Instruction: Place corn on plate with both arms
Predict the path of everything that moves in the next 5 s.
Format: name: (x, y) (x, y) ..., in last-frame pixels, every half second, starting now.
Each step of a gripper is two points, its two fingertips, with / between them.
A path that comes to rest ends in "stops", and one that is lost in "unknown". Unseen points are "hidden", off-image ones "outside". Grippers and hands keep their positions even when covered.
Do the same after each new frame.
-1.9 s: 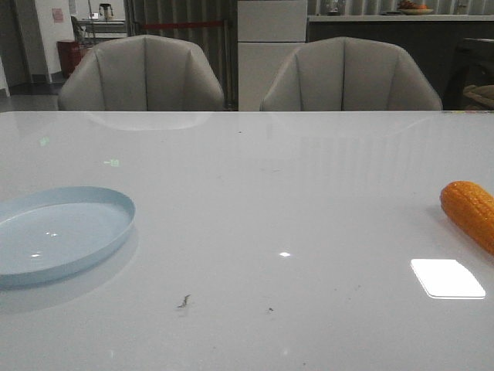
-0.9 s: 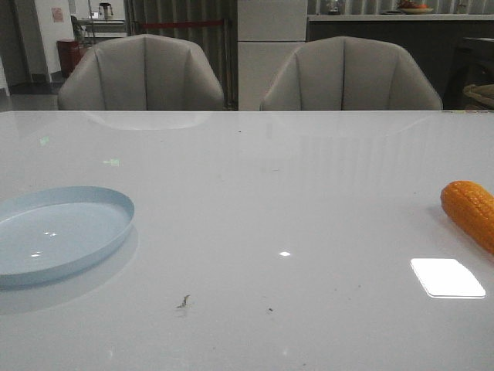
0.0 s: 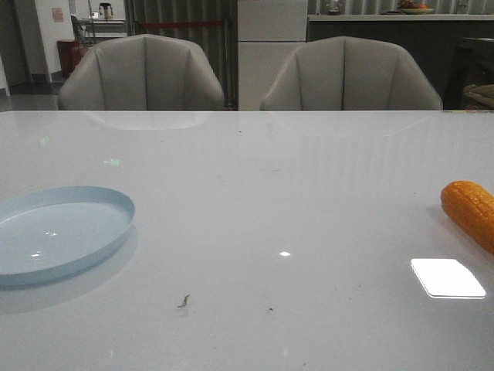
light blue plate: (45, 234) (45, 234) (45, 234) (45, 234) (45, 233) (54, 221) (117, 165) (191, 140) (224, 197) (224, 226) (224, 227)
robot's left gripper: outside outside outside outside outside outside (39, 140)/(49, 135) (129, 145)/(138, 140) (152, 207)/(161, 203) (144, 226)/(168, 215) (121, 104)/(152, 100)

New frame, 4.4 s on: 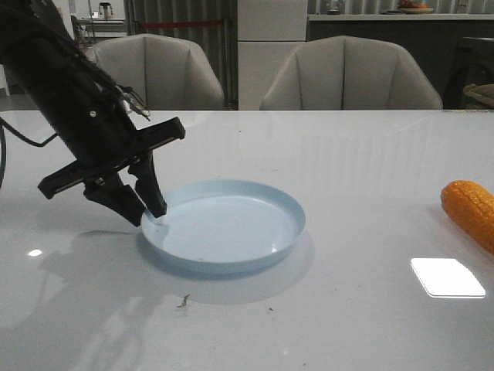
orange corn cob: (484, 219) (484, 219) (484, 219) (484, 219) (484, 219) (476, 202) (466, 180) (371, 138) (279, 168) (252, 208) (243, 210)
robot's left gripper: (147, 226)/(163, 219) (139, 143)/(170, 134) outside outside outside outside outside outside outside outside outside
robot's right gripper: outside outside outside outside (488, 130)/outside (442, 199)/outside (442, 213)/(483, 212) (328, 113)/(361, 108) (219, 177)/(251, 165) (206, 210)/(243, 194) (264, 53)/(306, 48)

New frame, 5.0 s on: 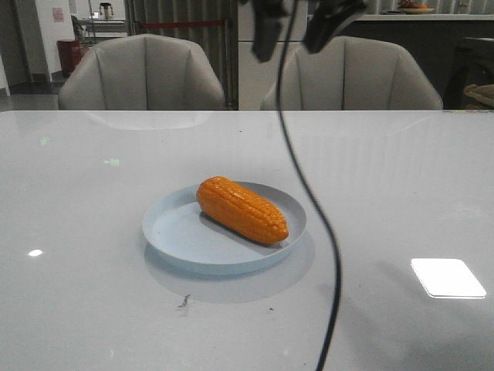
robot's right gripper: (268, 50)/(310, 45) outside outside outside outside outside outside outside outside outside outside

